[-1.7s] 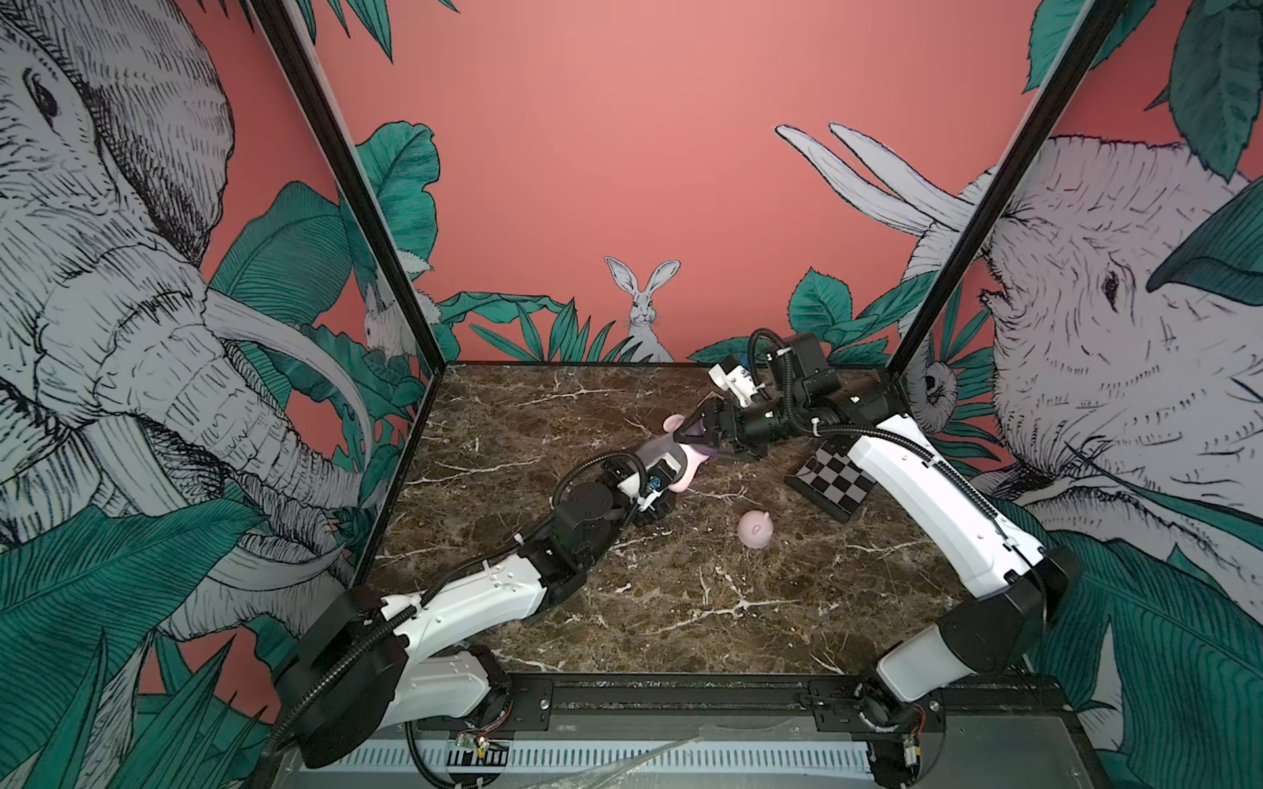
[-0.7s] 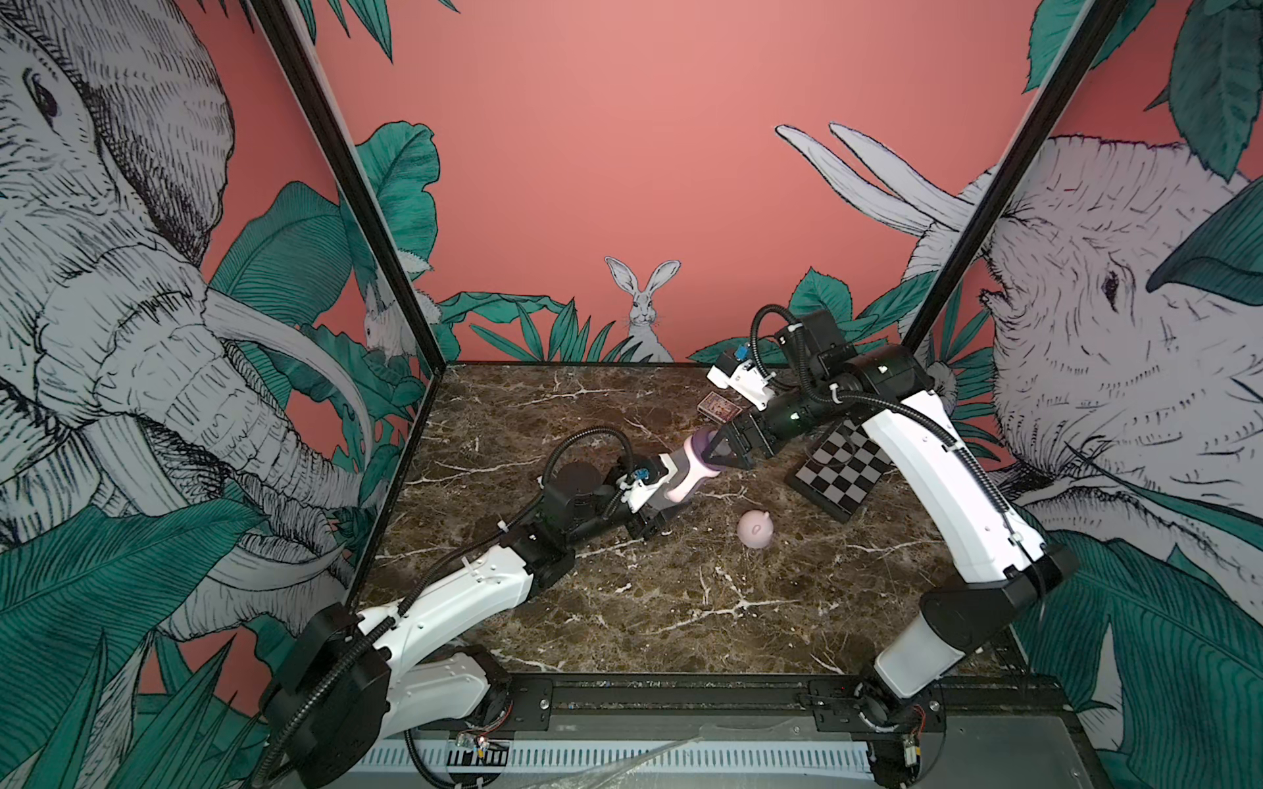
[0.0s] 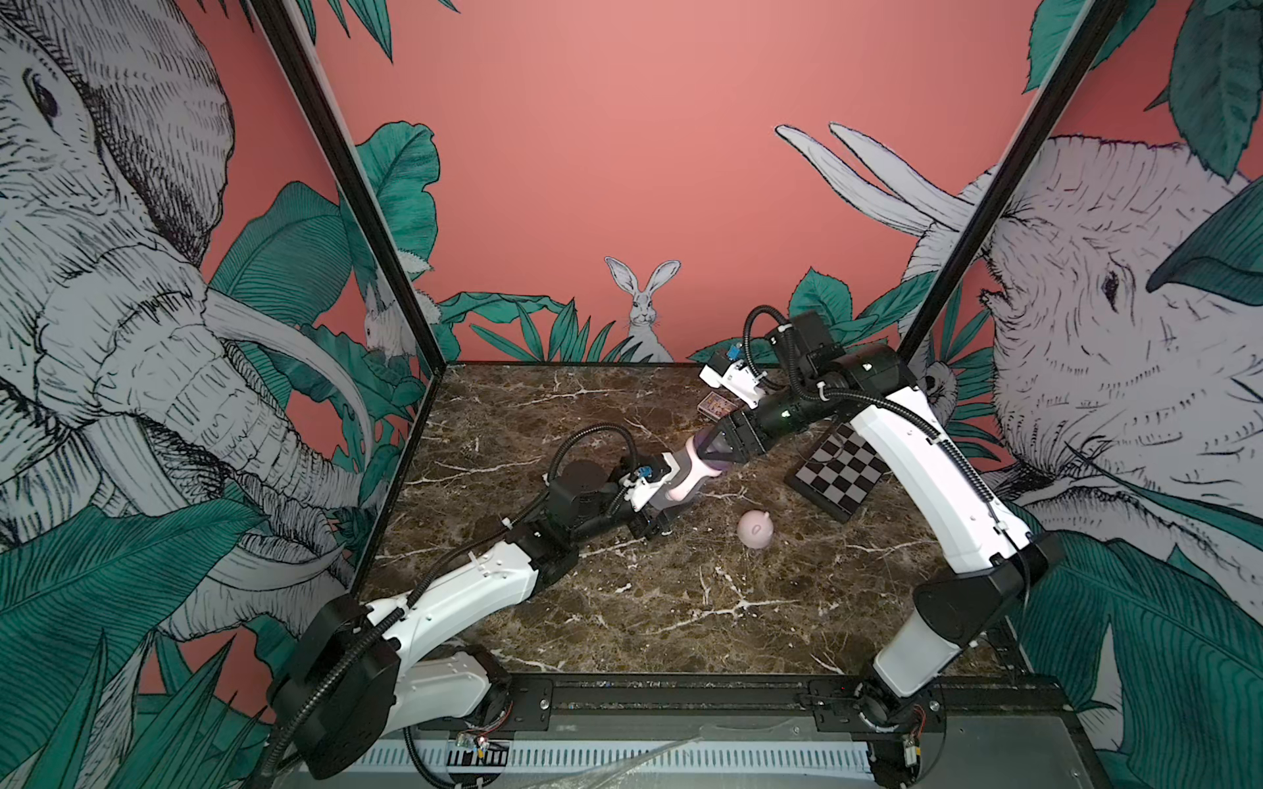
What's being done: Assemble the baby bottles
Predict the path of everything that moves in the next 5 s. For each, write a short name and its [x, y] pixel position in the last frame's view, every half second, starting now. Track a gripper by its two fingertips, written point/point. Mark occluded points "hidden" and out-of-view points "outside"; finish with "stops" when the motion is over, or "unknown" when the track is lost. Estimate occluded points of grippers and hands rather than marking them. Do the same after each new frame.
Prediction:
robot's left gripper: [667, 463]/[690, 501] [652, 457]/[679, 491] [642, 446]/[670, 477] [651, 446]/[679, 481] [671, 467]/[692, 507] [672, 467]/[693, 507] [668, 461]/[690, 499] [648, 447]/[675, 481] [657, 452]/[682, 485] [646, 450]/[673, 482] [641, 446]/[671, 480]
robot's right gripper: [699, 453]/[715, 442] [688, 441]/[708, 444] [686, 430]/[705, 443] [696, 414]/[721, 419] [714, 454]/[738, 438] [711, 469]/[728, 457] [710, 464]/[726, 454] [698, 452]/[712, 456] [685, 436]/[702, 443] [698, 423]/[721, 428] [706, 437]/[726, 436]

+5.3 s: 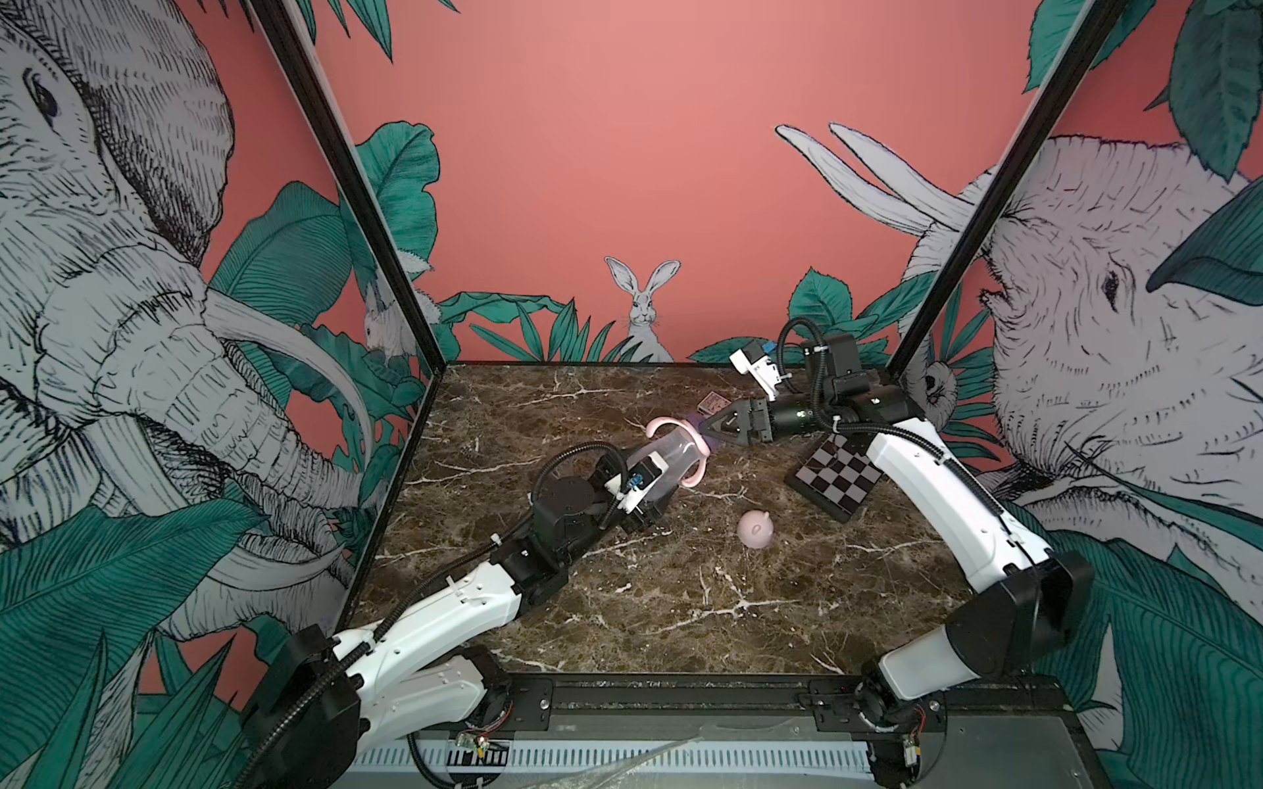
clear baby bottle with pink handles: [671, 458] [673, 460] [671, 459] [672, 458] [674, 458] [688, 466] [686, 502] [683, 509] stops
purple nipple collar: [703, 432] [705, 433] [705, 431] [706, 429] [708, 428] [708, 435] [691, 475] [685, 486] stops
robot's left gripper: [645, 449]/[675, 484] [646, 452]/[676, 488] [644, 451]/[675, 486] [645, 447]/[676, 481] [643, 446]/[677, 483] [619, 459]/[660, 494] [573, 466]/[620, 486] [578, 468]/[623, 487] [579, 469]/[624, 487] [581, 469]/[626, 488] [592, 472]/[634, 494]
robot's right gripper: [702, 428]/[716, 427] [696, 431]/[704, 431] [695, 432]/[698, 435] [690, 434]/[691, 436] [689, 432]/[693, 433] [695, 438]/[716, 430] [673, 487]/[697, 472] [668, 492]/[693, 474] [668, 497]/[693, 478] [666, 491]/[698, 468] [681, 478]/[717, 454]

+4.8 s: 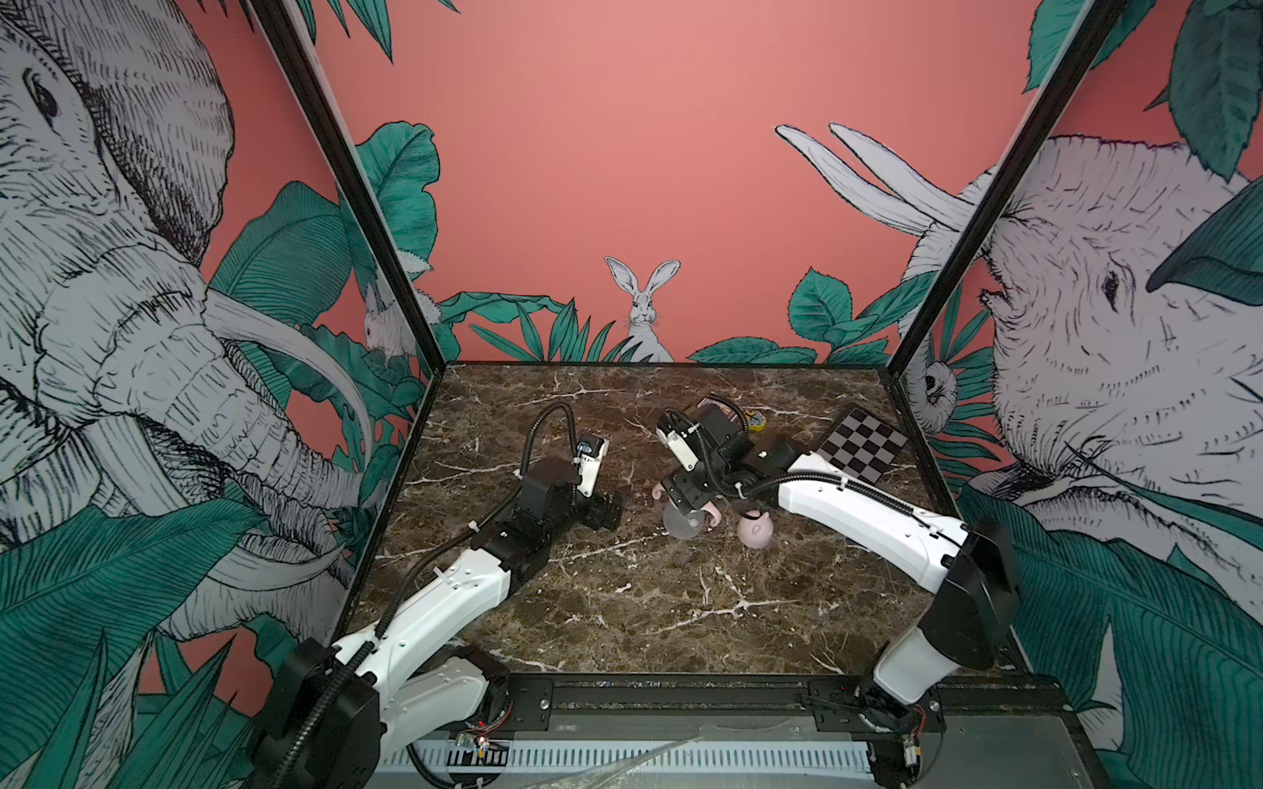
pink bottle cap: [756, 529] [756, 529] [756, 529] [756, 529] [756, 529] [756, 529] [757, 519] [755, 485] [738, 454] [703, 469] [690, 476]
robot's left gripper: [584, 467]/[628, 487] [607, 472]/[646, 499] [625, 475]/[658, 507] [627, 477]/[660, 509] stops
robot's right gripper: [668, 489]/[700, 464] [713, 483]/[755, 463] [748, 518]/[796, 515] [740, 519]/[782, 525] [738, 525]/[774, 531] [739, 524]/[771, 529] [743, 522]/[774, 524] [740, 482]/[769, 480] [719, 450]/[747, 443] [683, 469]/[709, 459] [674, 480]/[699, 468]

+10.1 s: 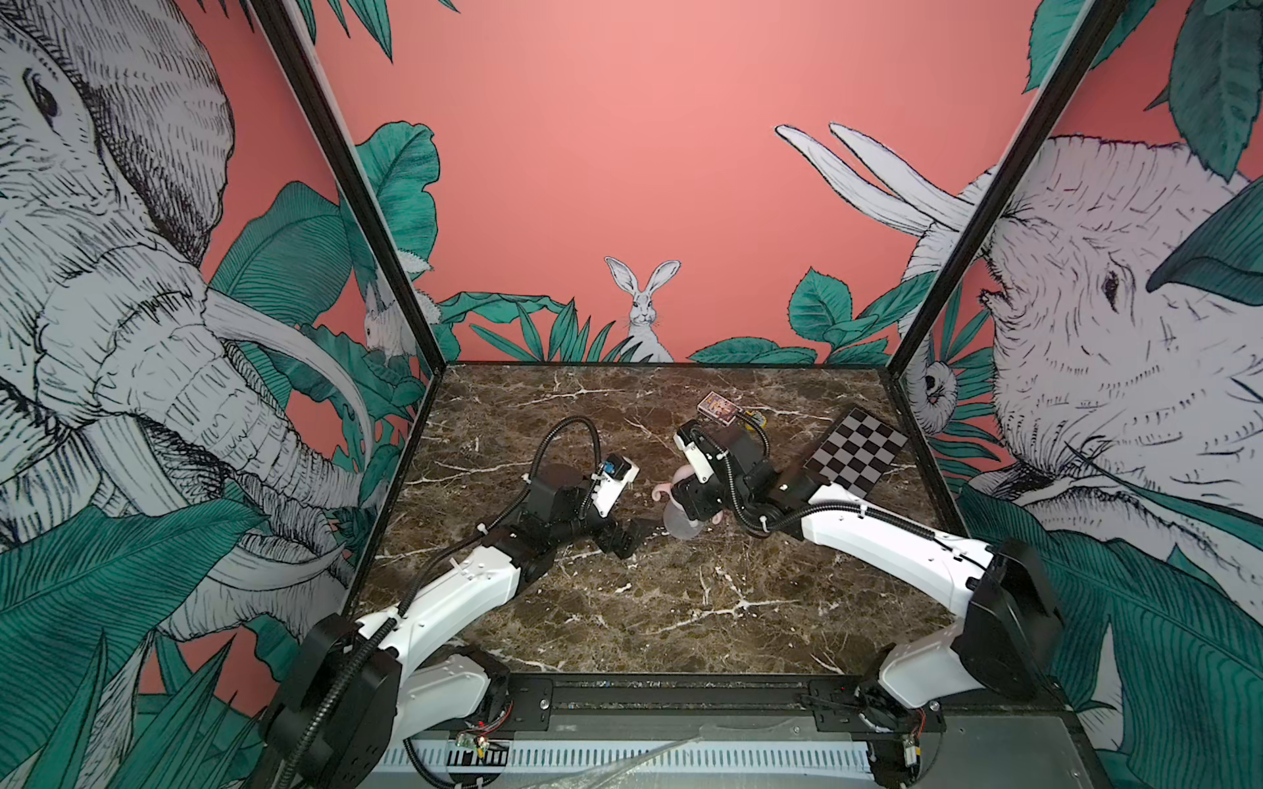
robot's left gripper: [624, 491]/[656, 523] [624, 491]/[656, 523] [624, 491]/[656, 523] [622, 490]/[654, 522] [619, 493]/[652, 523] [618, 494]/[651, 524] [618, 494]/[651, 524] [618, 494]/[651, 523] [610, 481]/[647, 511] [522, 460]/[568, 469] [502, 480]/[548, 488]
robot's right gripper: [672, 493]/[699, 477] [666, 495]/[692, 479] [667, 494]/[693, 479] [669, 495]/[695, 479] [668, 495]/[694, 479] [667, 495]/[693, 479] [668, 504]/[696, 487] [670, 513]/[702, 495] [679, 487]/[719, 463] [771, 468]/[819, 456] [820, 484]/[870, 483]

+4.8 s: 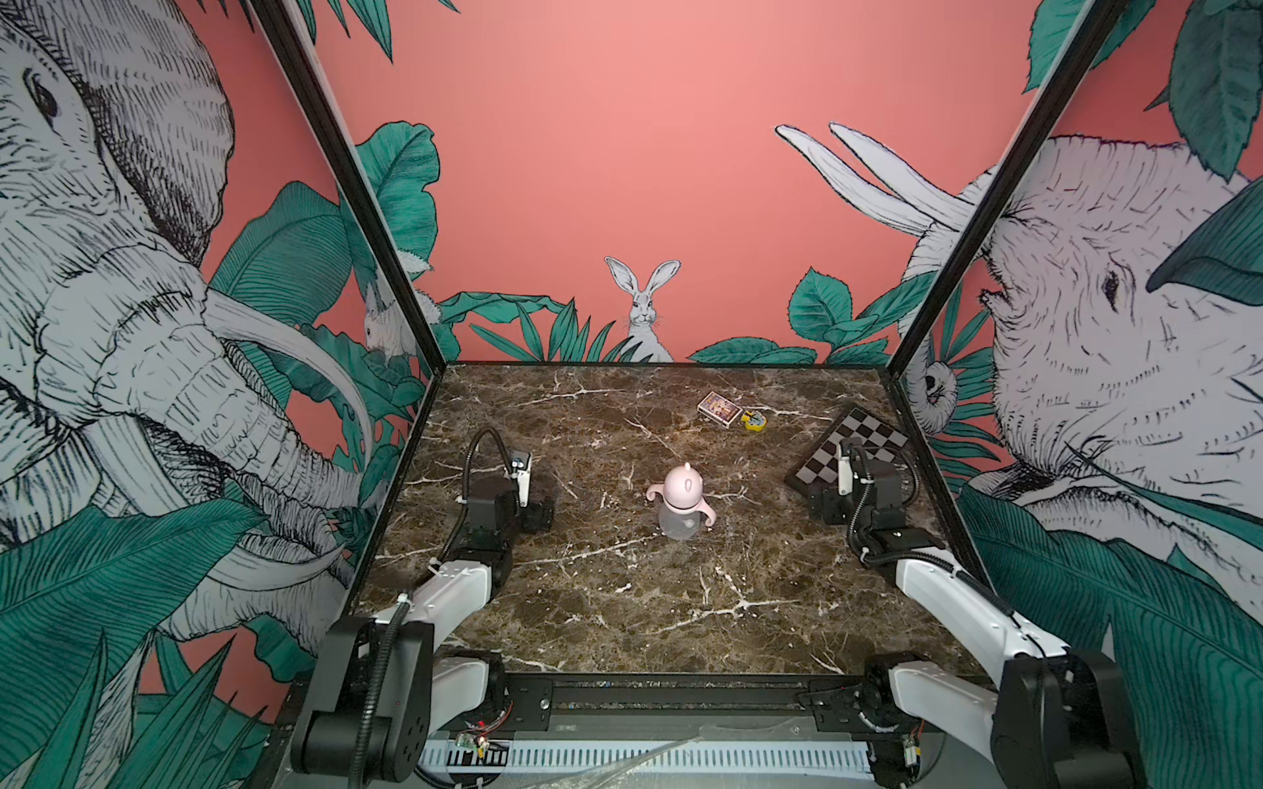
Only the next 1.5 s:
robot's left gripper: [502, 484]/[548, 492] [506, 468]/[551, 477] [494, 463]/[540, 467] unknown

